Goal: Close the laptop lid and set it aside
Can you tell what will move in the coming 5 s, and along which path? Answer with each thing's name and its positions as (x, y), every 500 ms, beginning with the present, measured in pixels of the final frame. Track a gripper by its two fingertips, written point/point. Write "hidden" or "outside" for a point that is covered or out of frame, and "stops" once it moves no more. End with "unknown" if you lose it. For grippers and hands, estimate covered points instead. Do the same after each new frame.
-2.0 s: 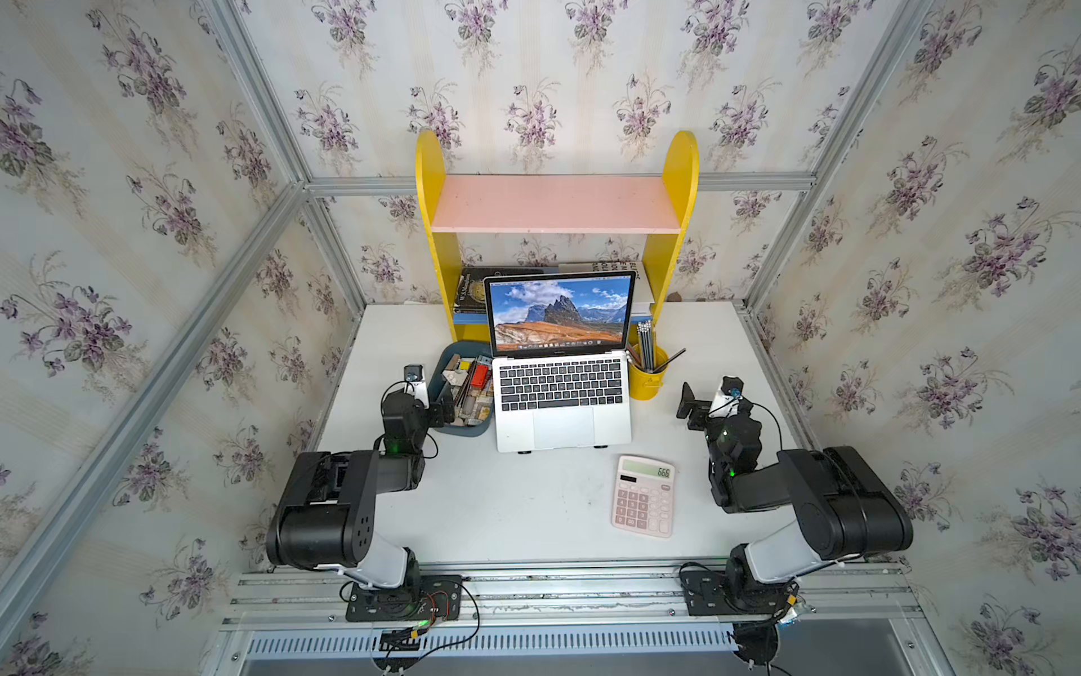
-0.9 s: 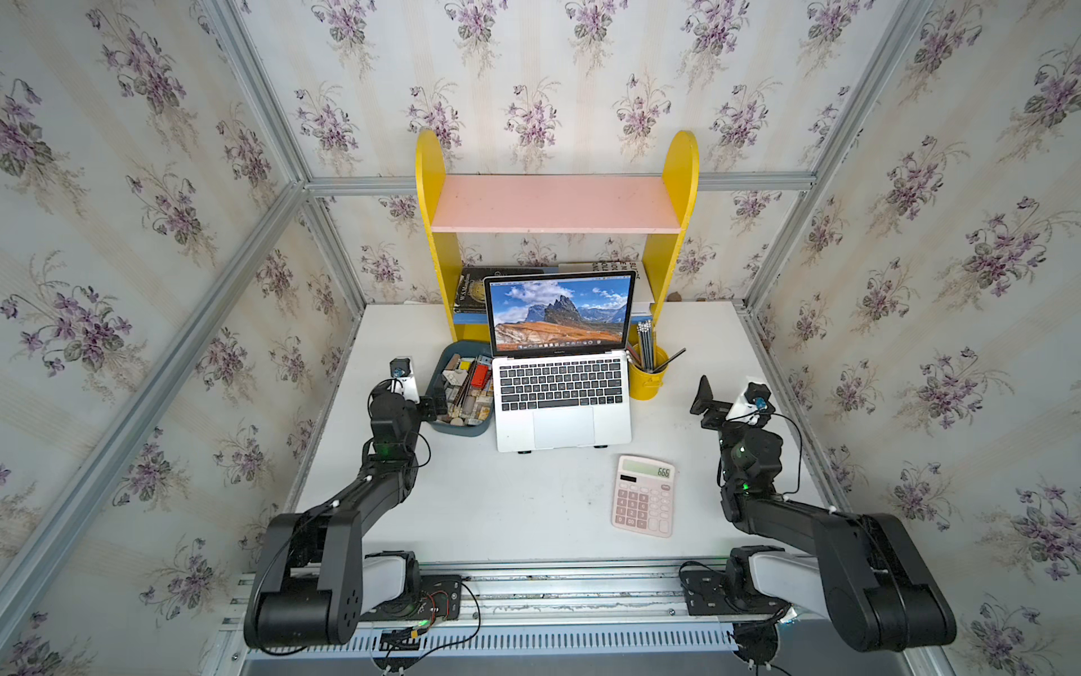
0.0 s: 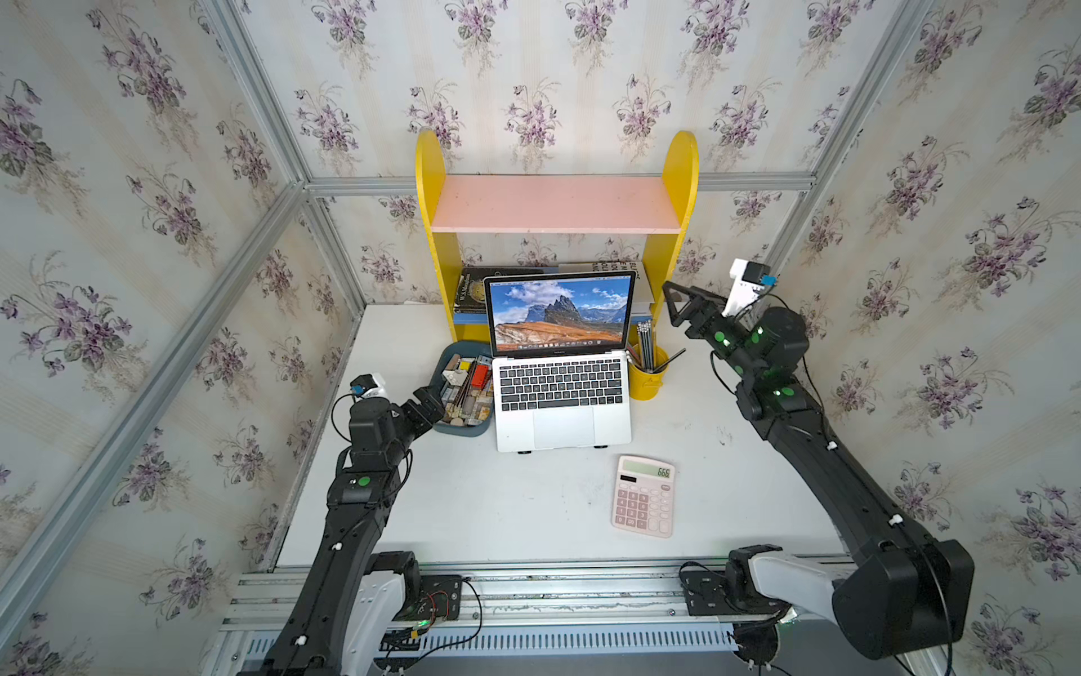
silver laptop: (561, 360) (561, 360) (561, 360) (561, 361) (560, 362) (559, 363) (559, 366) (559, 369) (559, 374) (559, 380) (559, 392)
robot's left gripper: (405, 410)/(437, 388) (414, 429)/(444, 410) (420, 438)/(450, 419) stops
robot's right gripper: (665, 285)/(690, 289) (588, 250)/(620, 248) (562, 256)/(596, 249) (556, 265)/(590, 255) (556, 280)/(588, 259) (554, 296)/(582, 264) (548, 313)/(571, 275) (544, 325)/(566, 284) (542, 337)/(562, 295) (543, 350)/(563, 306) (543, 374)/(560, 330)

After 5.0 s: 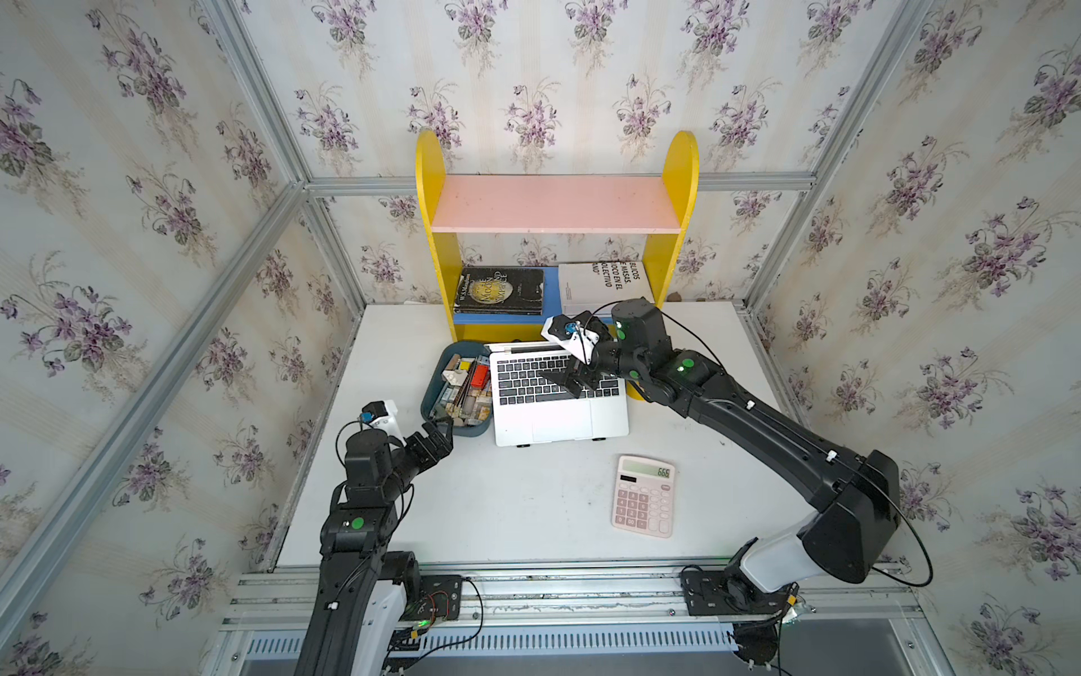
robot's left gripper: (421, 438)/(451, 420) (421, 438)/(451, 420) (421, 437)/(451, 420) (421, 438)/(451, 420) (421, 438)/(451, 420) (422, 438)/(452, 420) (433, 442)/(459, 425) (445, 444)/(468, 428) (460, 444)/(485, 430) (475, 443)/(504, 432) (482, 438)/(512, 429)
robot's right gripper: (543, 374)/(560, 330) (546, 405)/(563, 363) (544, 421)/(560, 379) (542, 428)/(559, 387) (539, 442)/(556, 402) (539, 454)/(556, 415) (538, 459)/(557, 423) (537, 459)/(558, 425) (543, 456)/(567, 425) (579, 433)/(610, 415) (618, 408)/(649, 408)

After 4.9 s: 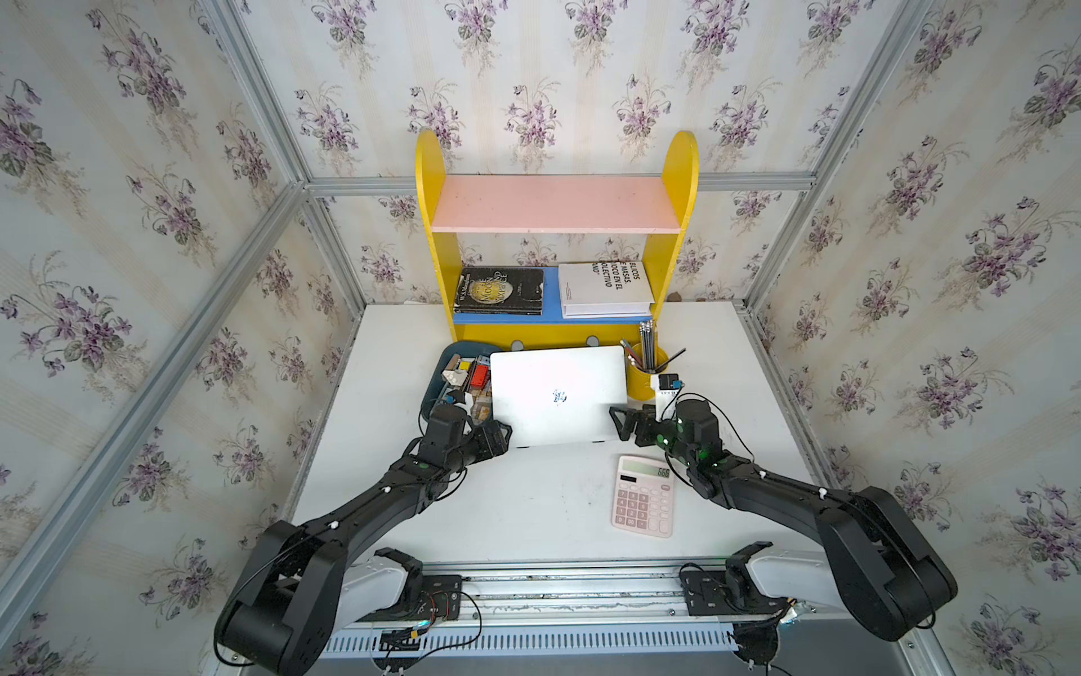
silver laptop: (559, 397) (559, 397) (562, 396) (560, 397) (562, 396) (565, 398) (565, 400) (561, 395) (562, 390) (565, 382) (568, 372)
robot's left gripper: (481, 440)/(511, 430) (485, 436)/(514, 427) (492, 434)/(521, 425) (493, 434)/(519, 426) (494, 431)/(514, 425) (498, 420)/(512, 417) (495, 418)/(506, 415) (488, 421)/(500, 417) (485, 416)/(500, 413) (491, 420)/(507, 416) (498, 412)/(504, 411)
robot's right gripper: (612, 409)/(644, 407) (617, 408)/(643, 413) (611, 407)/(628, 411) (610, 407)/(622, 411) (611, 405)/(619, 408) (611, 404)/(617, 406) (613, 406)/(616, 409) (614, 401)/(615, 402) (620, 395)/(619, 396) (624, 385)/(623, 385) (627, 381)/(626, 382)

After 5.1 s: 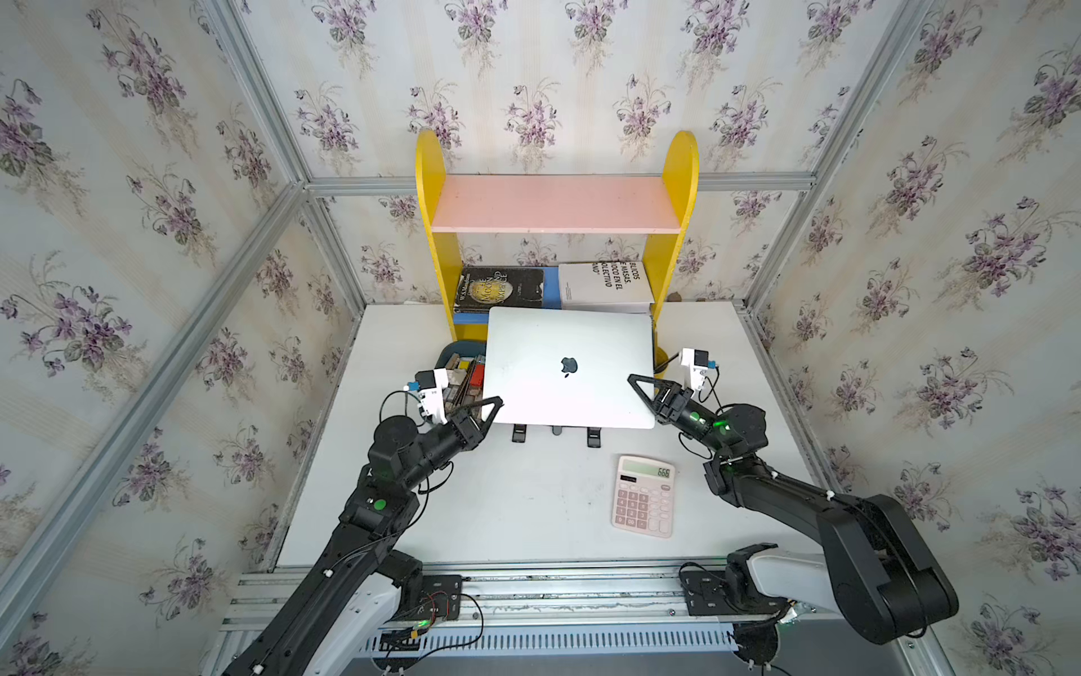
silver laptop: (569, 368) (571, 362) (571, 363) (570, 361) (565, 363) (562, 367) (557, 373) (549, 368) (544, 343) (544, 309) (542, 269)
robot's left gripper: (499, 404)/(502, 403) (499, 391)/(501, 390) (492, 378)/(494, 376) (489, 360)/(490, 357) (483, 352)/(484, 350) (481, 349)/(482, 347) (480, 347)/(481, 345) (467, 341)/(468, 339) (458, 342)/(459, 340) (458, 319)/(459, 317) (457, 286)/(458, 283)
robot's right gripper: (628, 378)/(627, 379) (631, 374)/(628, 377) (633, 387)/(629, 389) (634, 394)/(630, 396) (635, 392)/(626, 399) (627, 386)/(622, 398) (603, 403)/(597, 415) (587, 402)/(583, 409) (588, 359)/(588, 363) (588, 313)/(590, 319) (589, 270)/(592, 278)

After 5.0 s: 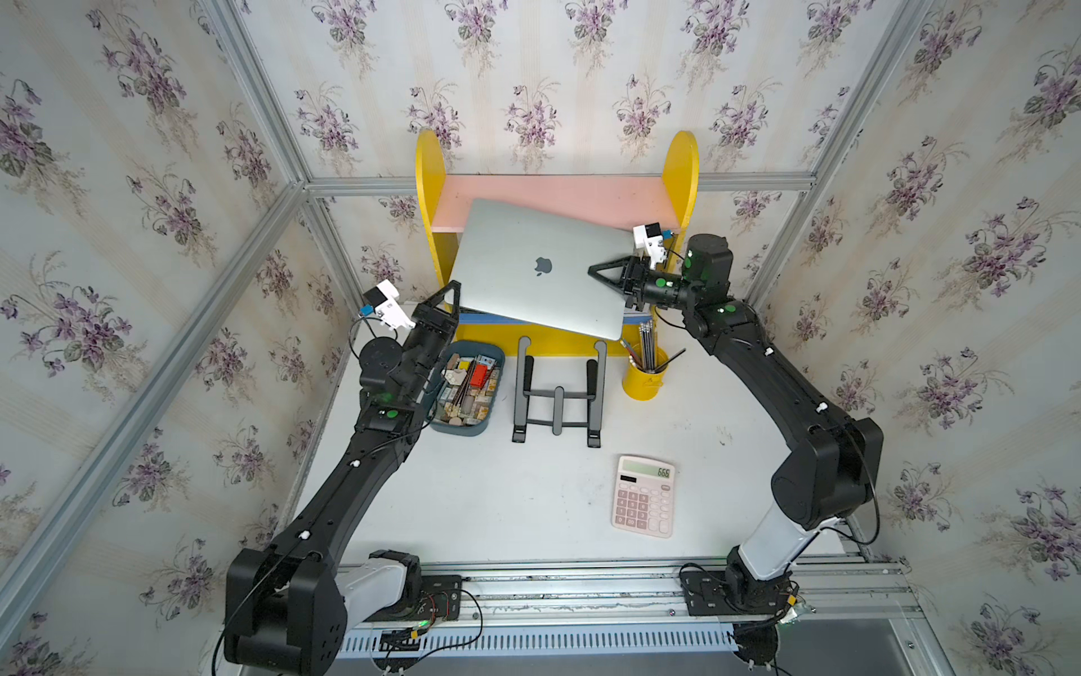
silver laptop: (542, 269) (547, 238) (551, 237) (550, 239) (549, 242) (549, 241) (547, 236) (544, 227) (541, 216) stops
robot's left gripper: (457, 286)/(458, 283) (467, 255)/(468, 251) (470, 254)/(471, 250) (465, 251)/(466, 247) (463, 249)/(463, 245) (463, 248)/(463, 243) (462, 247)/(462, 242) (460, 247)/(460, 242) (464, 244)/(465, 238) (471, 243)/(475, 230) (475, 241)/(484, 220)
robot's right gripper: (589, 270)/(592, 278) (592, 236)/(596, 247) (595, 227)/(601, 243) (611, 228)/(619, 244) (620, 255)/(630, 271) (610, 294)/(614, 304) (600, 298)/(601, 301) (604, 279)/(605, 282) (611, 256)/(611, 259) (617, 241)/(618, 247) (623, 235)/(624, 243)

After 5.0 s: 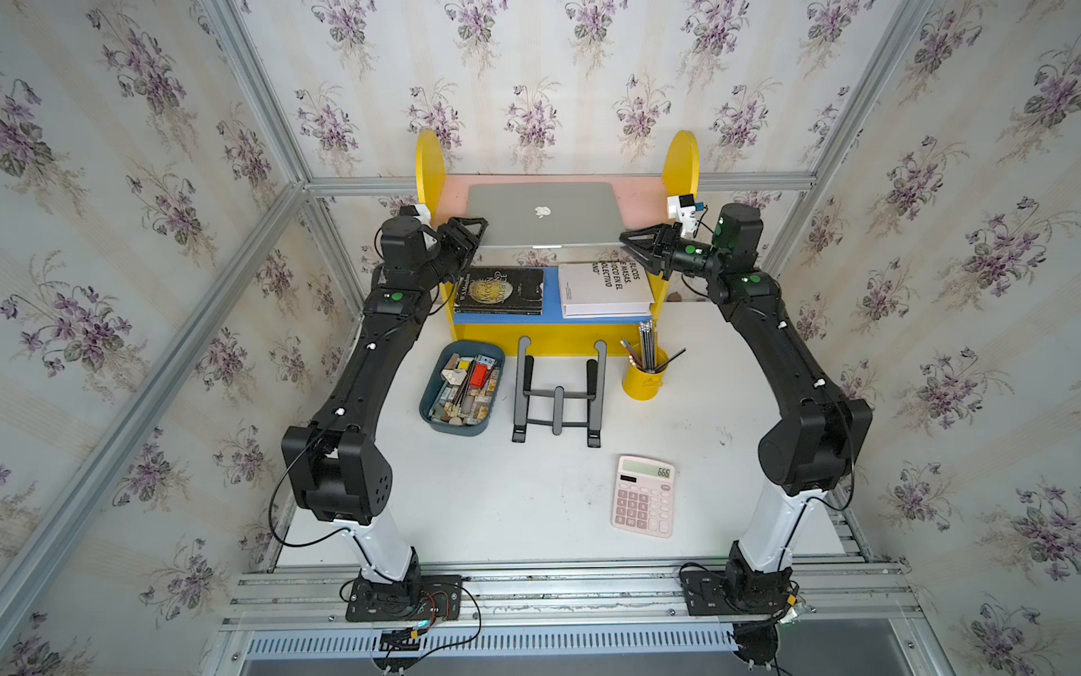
robot's left gripper: (475, 240)/(484, 220) (467, 238)/(480, 216) (463, 251)/(476, 240) (485, 256)/(486, 256) (493, 252)/(493, 252) (498, 240)/(498, 240) (499, 233)/(499, 233) (498, 228)/(498, 228) (497, 226)/(497, 226) (490, 226)/(494, 224) (474, 246)/(494, 236)
robot's right gripper: (622, 236)/(624, 243) (628, 230)/(631, 244) (625, 248)/(631, 257) (598, 261)/(599, 262) (584, 257)/(585, 258) (583, 247)/(584, 247) (586, 236)/(587, 237) (589, 229)/(589, 231) (590, 227)/(592, 230) (595, 220)/(601, 232) (603, 238)/(616, 252)

